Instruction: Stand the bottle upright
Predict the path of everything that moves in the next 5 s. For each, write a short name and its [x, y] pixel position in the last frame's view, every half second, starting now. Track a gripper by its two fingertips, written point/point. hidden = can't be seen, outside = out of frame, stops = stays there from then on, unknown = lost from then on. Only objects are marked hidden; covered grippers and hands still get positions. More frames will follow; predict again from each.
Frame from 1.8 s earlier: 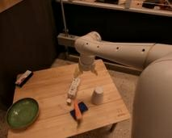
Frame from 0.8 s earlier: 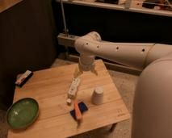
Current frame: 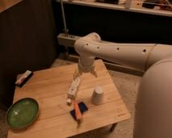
orange carrot: [78, 112] [78, 112] [78, 112] [78, 112] [78, 112] [78, 112] [78, 112] [79, 111] [79, 110] [79, 123] [63, 136]
robot's right gripper: [75, 77]/[94, 74] [70, 86]/[90, 85] [57, 95]/[79, 92] [55, 98]/[75, 96] [59, 98]/[77, 99] [58, 98]/[77, 99] [57, 100]/[75, 100] [56, 101]/[75, 101] [56, 102]/[74, 101] [59, 102]/[73, 102] [60, 101]/[74, 101]

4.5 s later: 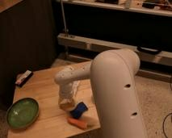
white bottle: [74, 90] [73, 89] [72, 89] [71, 89] [76, 86] [82, 84] [87, 91] [86, 94] [83, 92] [81, 90] [80, 91]
orange carrot: [79, 123] [63, 136] hidden hidden hidden hidden hidden hidden hidden hidden hidden
robot's right gripper: [59, 102]/[73, 102] [60, 101]/[74, 101] [63, 101]/[71, 101] [63, 101]/[72, 101] [67, 95]/[76, 93] [78, 93]/[85, 87] [85, 91]/[91, 84] [85, 91]/[90, 83] [82, 87]/[89, 80] [78, 84]/[84, 79] [77, 85]/[84, 79]

